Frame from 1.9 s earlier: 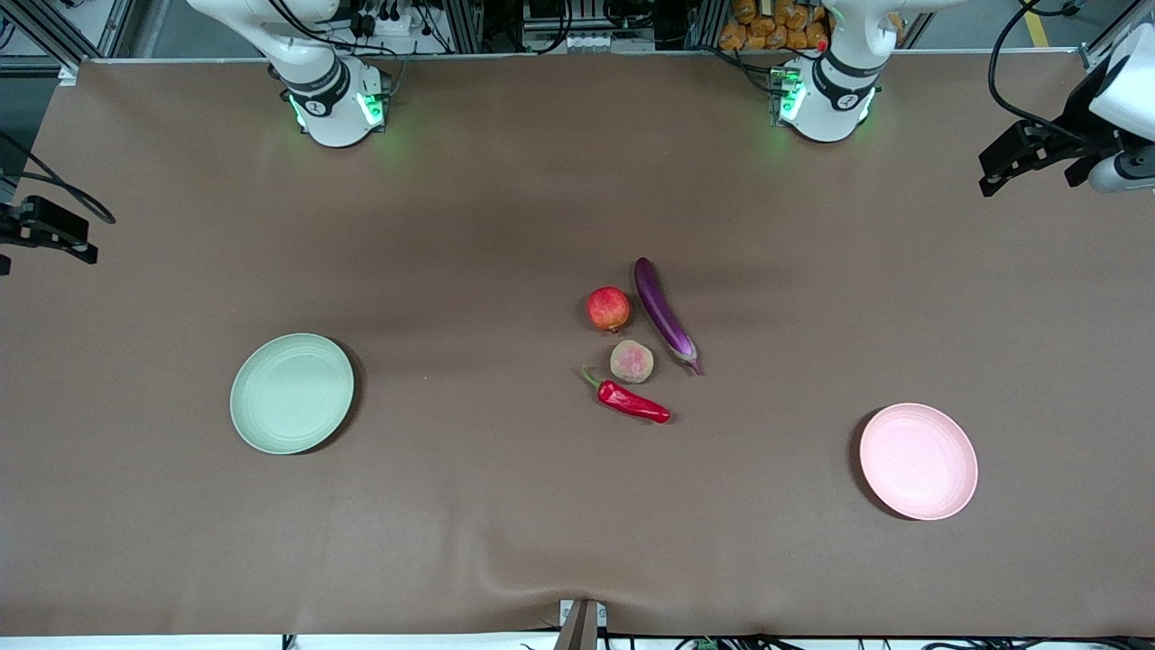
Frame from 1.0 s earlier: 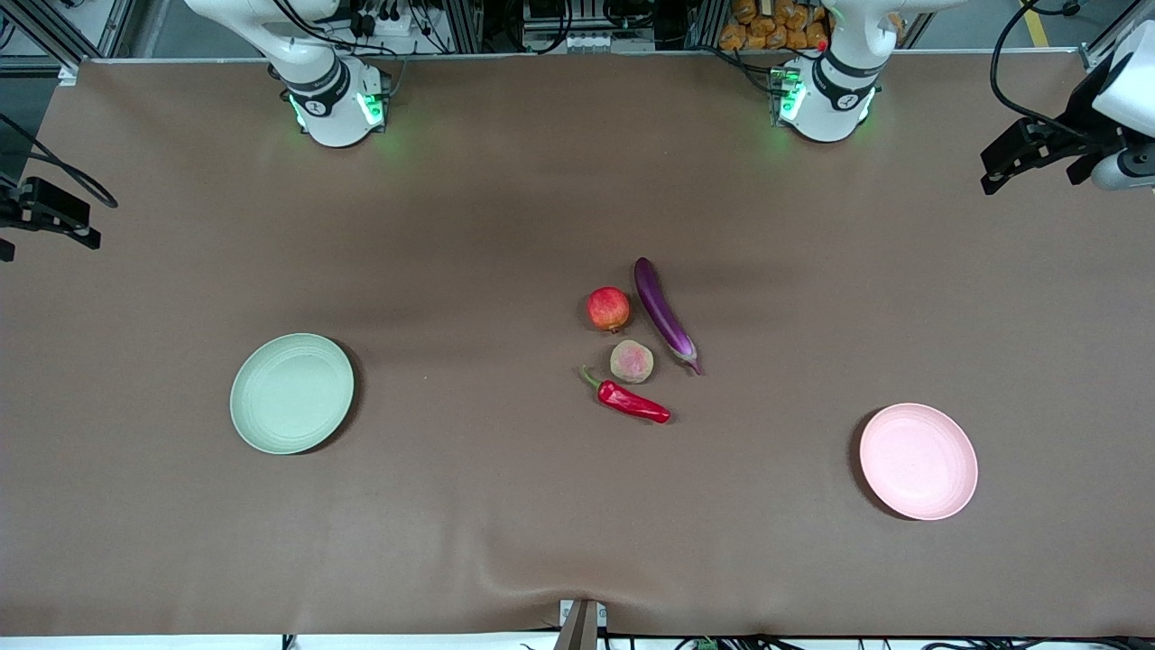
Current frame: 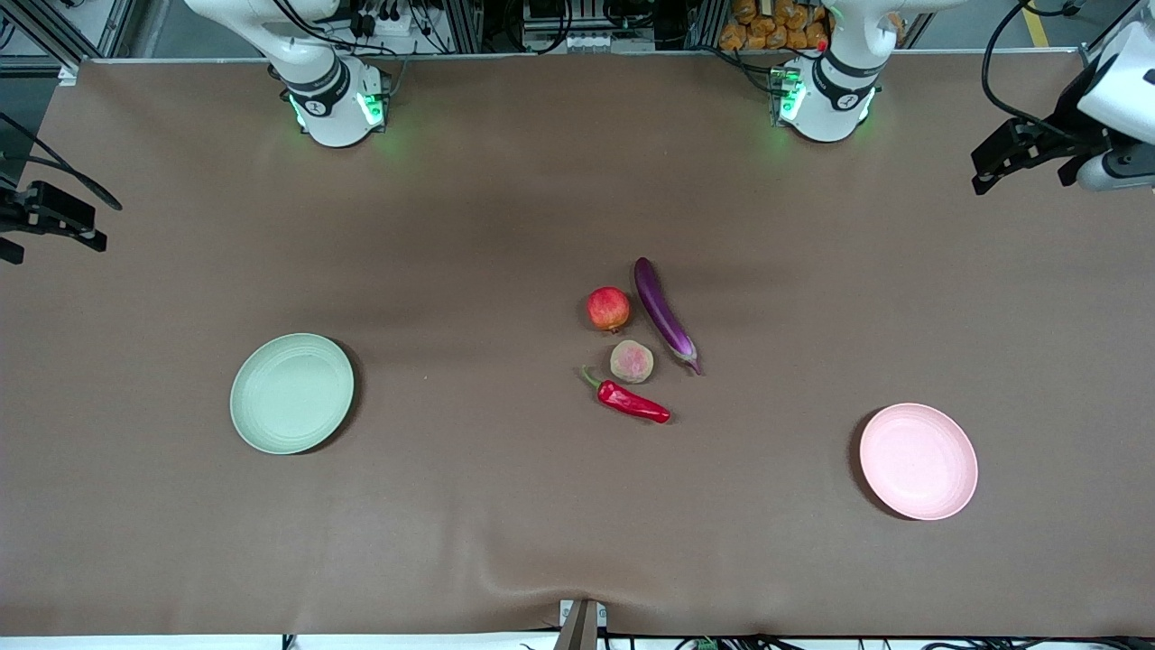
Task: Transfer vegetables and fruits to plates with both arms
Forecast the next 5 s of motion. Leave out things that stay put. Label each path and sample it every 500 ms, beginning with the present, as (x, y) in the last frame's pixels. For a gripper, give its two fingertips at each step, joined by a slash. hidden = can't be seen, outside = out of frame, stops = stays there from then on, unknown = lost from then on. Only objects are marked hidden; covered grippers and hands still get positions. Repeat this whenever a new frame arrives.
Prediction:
red chili pepper: (630, 401) (630, 401) (630, 401) (630, 401) (630, 401) (630, 401) (637, 411) (705, 428) (813, 436) (854, 439) (895, 442)
robot's left gripper: (977, 191)/(1055, 182) (926, 279)/(997, 273) (794, 361)/(850, 344) (697, 428)/(736, 394) (659, 429)/(691, 394) (640, 430)/(669, 394) (645, 426)/(656, 412) (732, 465)/(740, 454) (857, 468)/(868, 458) (923, 460)/(934, 451) (931, 468)/(939, 458)
robot's right gripper: (25, 256)/(102, 245) (24, 258)/(100, 247) (25, 258)/(100, 246) (24, 256)/(100, 245) (26, 254)/(101, 243) (34, 250)/(107, 238) (38, 249)/(110, 238) (43, 252)/(115, 241) (89, 294)/(153, 284) (219, 307)/(277, 311) (399, 315)/(450, 333)

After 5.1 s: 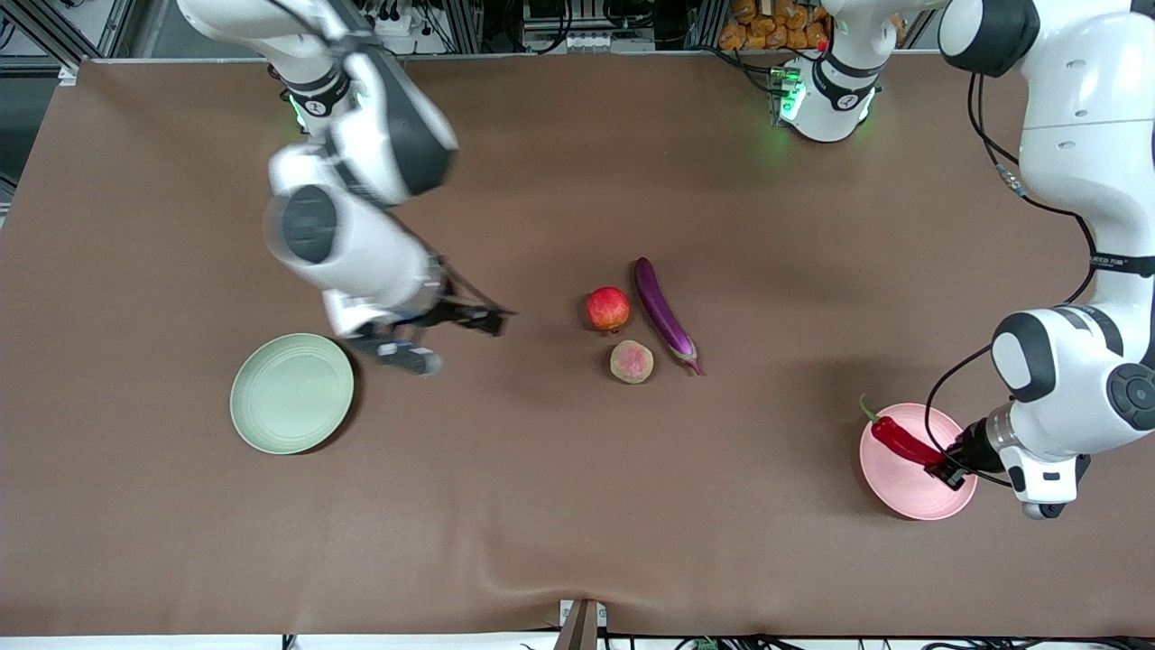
red chili pepper: (906, 442) (924, 449) stops
red pomegranate: (608, 309) (608, 309) (608, 309) (584, 318) (522, 342) (399, 370) (262, 381) (272, 374) (276, 374) (280, 369) (310, 357)
robot's left gripper: (932, 473)/(939, 462) (958, 479)/(965, 464) (983, 487)/(1004, 443) (997, 441)/(1037, 405) (1007, 343)/(1071, 314) (1026, 304)/(1099, 286) (982, 269)/(1052, 256) (769, 293)/(826, 277) (641, 288)/(685, 267) (626, 298)/(662, 279) (636, 298)/(653, 288)
robot's right gripper: (446, 312)/(498, 329) (554, 299)/(604, 305) (573, 309)/(619, 313) (584, 305)/(629, 309) (551, 326)/(592, 334) (385, 357)/(432, 365) (246, 376)/(288, 385) (257, 368)/(295, 377) (258, 364)/(296, 375) (246, 365)/(290, 375) (247, 359)/(295, 369)

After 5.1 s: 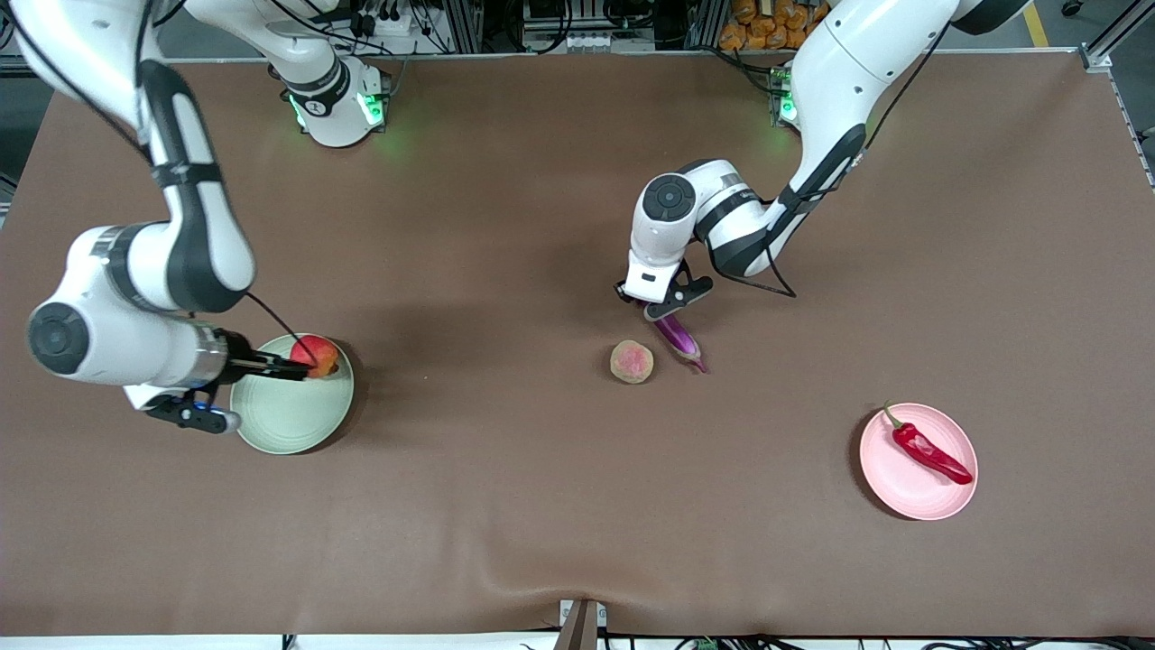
red pomegranate: (314, 356) (293, 359) (279, 358) (271, 363) (271, 363) (271, 363) (271, 363) hidden hidden (271, 363) (271, 363)
purple eggplant: (666, 318) (730, 342) (824, 396) (916, 465) (922, 482) stops
pale pink peach: (630, 361) (630, 361) (630, 361) (630, 361) (630, 361) (625, 368) (535, 381) (395, 396) (346, 400) (301, 404) (303, 405)
robot's left gripper: (636, 298)/(653, 289) (678, 308)/(696, 296) (843, 381)/(863, 369) (880, 445)/(895, 432) (879, 466)/(894, 453) (887, 466)/(901, 453) (888, 469)/(913, 444) (893, 479)/(926, 444) (906, 476)/(941, 440) (915, 470)/(954, 436) (946, 459)/(989, 424)
robot's right gripper: (255, 358)/(303, 370) (359, 349)/(402, 376) (498, 359)/(528, 398) (587, 353)/(615, 390) (614, 346)/(644, 377) (619, 350)/(644, 376) (525, 358)/(554, 389) (382, 382)/(417, 409) (292, 394)/(328, 414) (269, 393)/(302, 409) (270, 388)/(309, 406)

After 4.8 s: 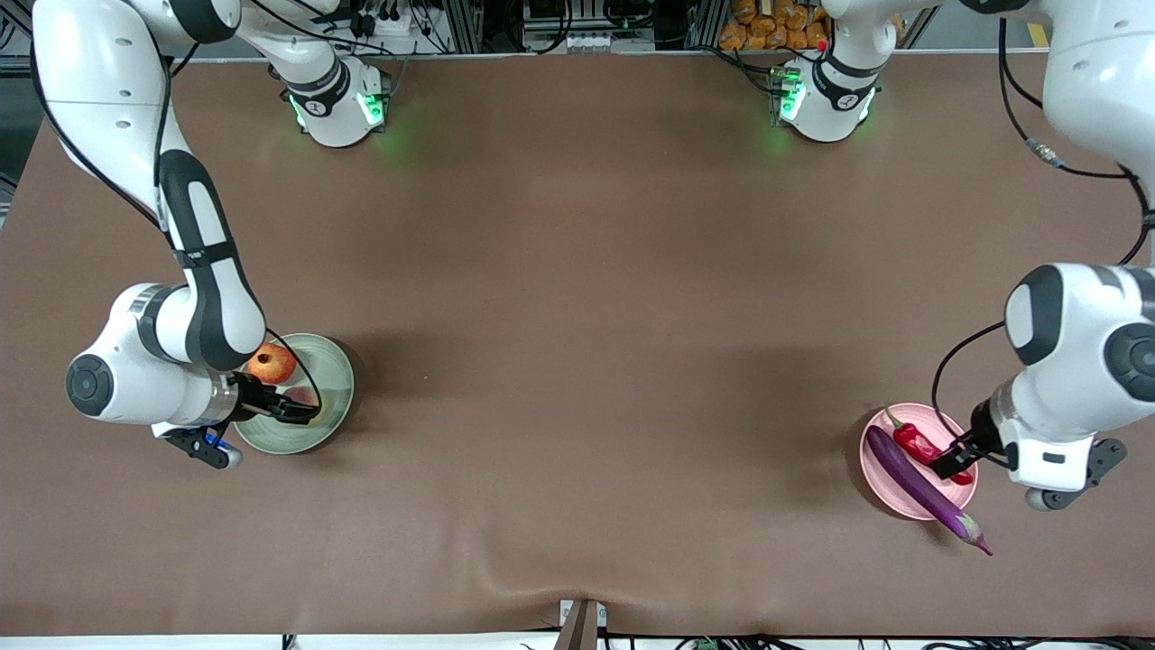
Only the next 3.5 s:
robot's left gripper: (937, 467)/(978, 432) (950, 454)/(997, 422) (942, 448)/(994, 419) (974, 407)/(1041, 388) (994, 340)/(1066, 327) (986, 288)/(1065, 278) (958, 212)/(1031, 202) (927, 179)/(1000, 169)
robot's right gripper: (272, 391)/(311, 410) (244, 376)/(289, 392) (186, 350)/(241, 359) (117, 290)/(185, 294) (74, 238)/(148, 242) (76, 223)/(150, 229) (78, 225)/(151, 229) (86, 216)/(159, 221)

